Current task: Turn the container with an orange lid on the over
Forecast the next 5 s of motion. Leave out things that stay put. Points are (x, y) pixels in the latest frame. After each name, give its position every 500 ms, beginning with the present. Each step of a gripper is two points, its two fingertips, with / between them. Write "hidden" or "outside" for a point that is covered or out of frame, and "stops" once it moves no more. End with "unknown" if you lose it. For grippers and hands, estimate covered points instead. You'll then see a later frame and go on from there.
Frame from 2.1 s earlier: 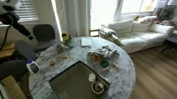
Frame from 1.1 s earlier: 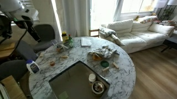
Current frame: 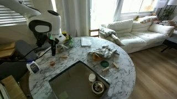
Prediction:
gripper: (54, 56)/(53, 49) (50, 53)/(49, 46) (49, 58)/(49, 50) (50, 58)/(50, 50) (50, 58)/(50, 50) (51, 59)/(52, 52) (52, 62)/(53, 56) (53, 64)/(54, 59) (52, 65)/(53, 59) (51, 64)/(51, 61) (54, 63)/(55, 60)

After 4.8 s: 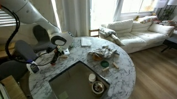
small clear container with orange lid: (53, 62) (59, 61) (63, 60) (65, 62) (67, 64) (67, 64) (67, 64) (67, 64) (67, 64) (67, 65) (66, 63)
gripper: (51, 64)/(53, 61) (57, 63)/(59, 60) (61, 62)/(64, 59) (62, 64)/(66, 60) (59, 63)/(64, 58) (61, 64)/(67, 57) (61, 62)/(66, 55) (63, 65)/(68, 59) (63, 66)/(68, 62) (64, 66)/(68, 63) (64, 64)/(68, 62)

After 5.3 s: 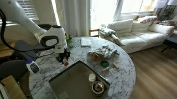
small clear container with orange lid: (66, 62) (65, 62) (63, 63) (64, 65) (65, 66) (65, 66) (65, 66) (65, 66) (63, 66) (63, 63) (64, 62)
gripper: (63, 64)/(67, 61) (63, 64)/(67, 62) (61, 64)/(65, 62) (59, 65)/(66, 60) (61, 65)/(67, 59) (61, 65)/(67, 59) (61, 69)/(68, 63) (61, 67)/(66, 64) (60, 66)/(64, 64) (59, 62)/(63, 60) (62, 64)/(65, 61)

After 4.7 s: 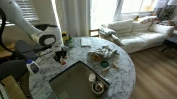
gripper: (60, 63)/(64, 60) (62, 64)/(66, 61) (63, 63)/(66, 61) (63, 63)/(66, 61) (63, 63)/(66, 61) (63, 63)/(66, 61) (63, 62)/(66, 60) (62, 63)/(66, 61) (61, 65)/(67, 62) (62, 66)/(69, 62) (60, 64)/(66, 59)

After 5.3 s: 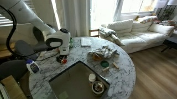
gripper: (60, 63)/(65, 59) (61, 63)/(67, 58) (63, 64)/(67, 61) (64, 64)/(68, 62) (64, 66)/(68, 64) (63, 65)/(67, 62) (60, 64)/(65, 62) (63, 66)/(67, 63) (66, 64)/(69, 62) (66, 64)/(70, 61) (63, 65)/(70, 61)

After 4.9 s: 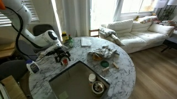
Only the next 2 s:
gripper: (63, 65)/(70, 61) (64, 64)/(70, 59) (60, 63)/(66, 58) (55, 64)/(59, 59) (55, 61)/(56, 56)

